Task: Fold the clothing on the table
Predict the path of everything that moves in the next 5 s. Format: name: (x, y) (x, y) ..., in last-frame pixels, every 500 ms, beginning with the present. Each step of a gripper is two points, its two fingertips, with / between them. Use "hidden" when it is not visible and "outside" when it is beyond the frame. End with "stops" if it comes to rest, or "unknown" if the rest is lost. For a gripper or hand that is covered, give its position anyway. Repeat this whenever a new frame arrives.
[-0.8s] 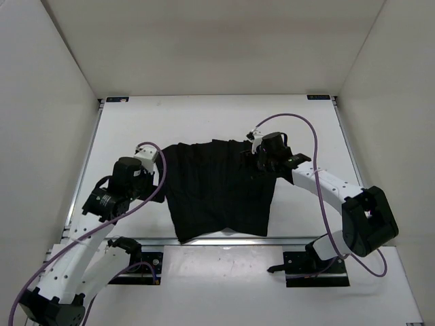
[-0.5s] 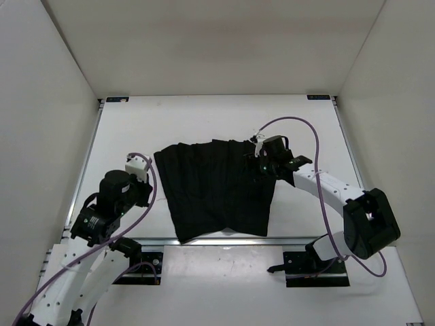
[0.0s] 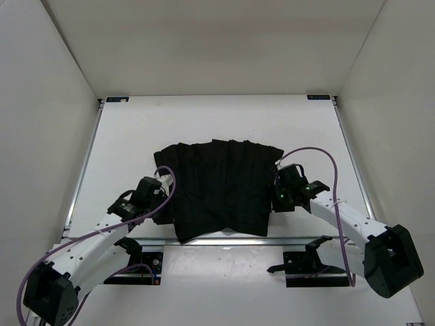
black pleated skirt: (219, 185) (220, 185) (225, 171) (229, 160) (229, 160) (230, 159) (230, 159) (226, 155) (220, 154) (214, 155) (217, 152)
robot's left gripper: (179, 219)/(183, 219) (182, 222)/(187, 221) (187, 189)/(191, 189) (172, 197)/(184, 195) (176, 203)/(189, 198) (189, 198)/(190, 198) (191, 198)/(191, 198) (184, 202)/(185, 202) (165, 123)/(165, 123) (175, 105)/(175, 105) (178, 142)/(179, 142)
robot's right gripper: (262, 211)/(273, 210) (265, 217)/(265, 217) (267, 192)/(270, 192) (271, 184)/(279, 185) (272, 200)/(281, 201) (266, 197)/(275, 198) (259, 197)/(265, 197) (268, 200)/(268, 200) (281, 131)/(281, 131) (259, 100)/(259, 100) (268, 130)/(268, 130)

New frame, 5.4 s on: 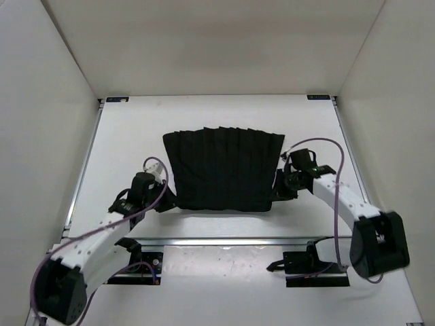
black pleated skirt: (223, 169) (228, 185) (229, 180) (231, 175) (232, 172) (232, 172) (233, 171) (229, 169) (217, 173) (212, 175) (209, 176)
robot's left gripper: (181, 201)/(181, 201) (177, 207)/(177, 207) (184, 174)/(184, 174) (176, 147)/(187, 140) (168, 183)/(180, 177) (166, 187)/(179, 179) (176, 179)/(176, 179) (189, 191)/(189, 191) (189, 189)/(189, 189) (187, 190)/(187, 190) (186, 191)/(186, 191)
robot's right gripper: (269, 200)/(269, 200) (278, 207)/(278, 207) (283, 183)/(283, 183) (280, 149)/(283, 152) (280, 179)/(288, 184) (280, 194)/(286, 201) (281, 198)/(281, 198) (286, 146)/(286, 146) (210, 171)/(210, 171) (190, 179)/(190, 179) (181, 186)/(182, 186)

